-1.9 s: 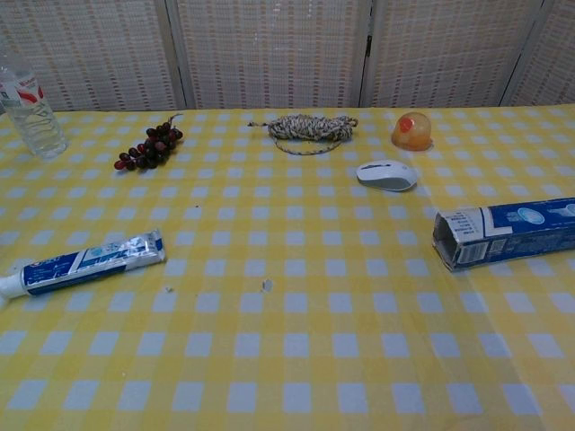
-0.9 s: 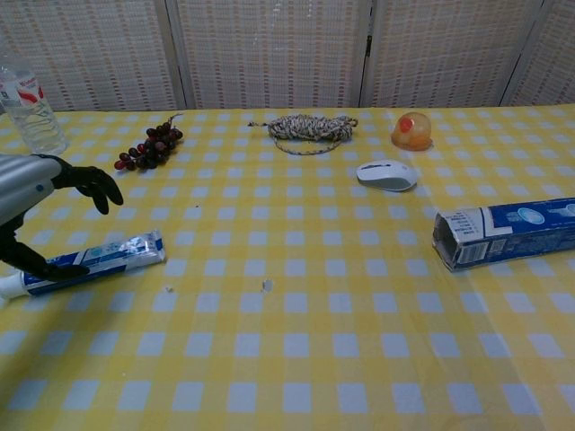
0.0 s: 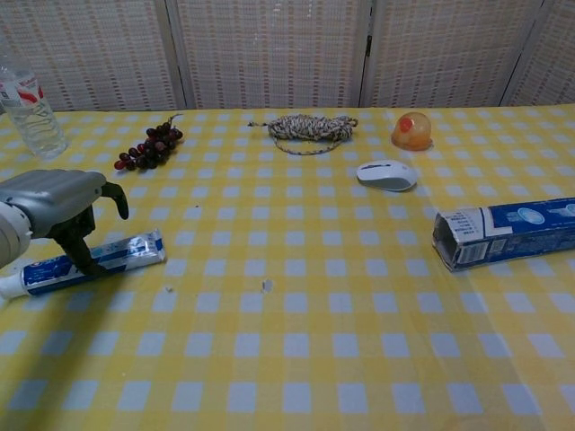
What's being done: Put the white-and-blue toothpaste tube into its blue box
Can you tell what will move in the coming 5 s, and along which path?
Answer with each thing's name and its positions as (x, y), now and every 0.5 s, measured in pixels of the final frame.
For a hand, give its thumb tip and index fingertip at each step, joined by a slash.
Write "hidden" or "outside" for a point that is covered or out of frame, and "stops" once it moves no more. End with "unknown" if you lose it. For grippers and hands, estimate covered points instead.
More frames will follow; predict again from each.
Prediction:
white-and-blue toothpaste tube: (84, 266) (84, 266) (87, 259) (95, 251) (103, 217) (106, 181) (100, 155) (89, 138) (81, 127) (76, 123) (75, 113)
blue toothpaste box: (517, 232) (517, 232) (517, 232) (517, 232) (517, 232) (517, 232) (517, 232) (517, 232) (516, 230) (515, 223) (515, 203)
left robot hand: (107, 273)/(125, 218) (101, 275)/(117, 231) (107, 272)/(116, 237) (114, 260)/(121, 229) (112, 230)/(120, 191) (109, 194)/(105, 143) (101, 167)/(79, 104) (92, 150)/(64, 85) (85, 139)/(55, 74) (81, 135)/(50, 69) (81, 123)/(47, 59)
right robot hand: outside outside outside outside outside outside (571, 239)/(502, 168) (554, 252)/(493, 191) (534, 257)/(489, 207) (522, 244)/(492, 199) (517, 224)/(497, 177)

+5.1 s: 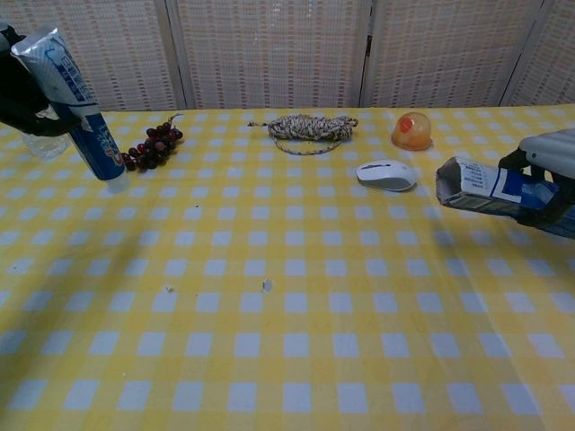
white-and-blue toothpaste tube: (75, 110) (77, 99) (108, 63) (154, 10) (195, 0) (200, 1) (227, 4) (244, 16) hidden hidden hidden
blue toothpaste box: (515, 198) (484, 172) (438, 178) (382, 182) (318, 178) (297, 159) (278, 149) (269, 142) (268, 139) (292, 133) (349, 145)
left robot hand: (81, 120)/(47, 57) (84, 110)/(45, 43) (102, 58)/(69, 12) (121, 0)/(97, 0) outside outside outside outside outside outside (33, 130)/(84, 12)
right robot hand: (517, 220)/(499, 172) (477, 199)/(476, 141) (429, 207)/(440, 149) (371, 212)/(390, 155) (307, 206)/(323, 154) (286, 188)/(304, 135) (266, 179)/(286, 125) (256, 171)/(277, 119) (253, 167)/(277, 114) (281, 166)/(299, 105) (347, 183)/(346, 111)

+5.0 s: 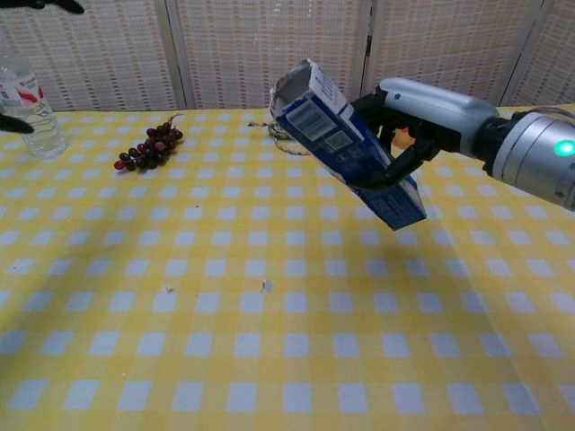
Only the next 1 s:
blue toothpaste box: (349, 145) (432, 204) (430, 227)
right robot hand: (347, 183)/(346, 111) (429, 233)/(412, 172) (428, 246)/(394, 194)

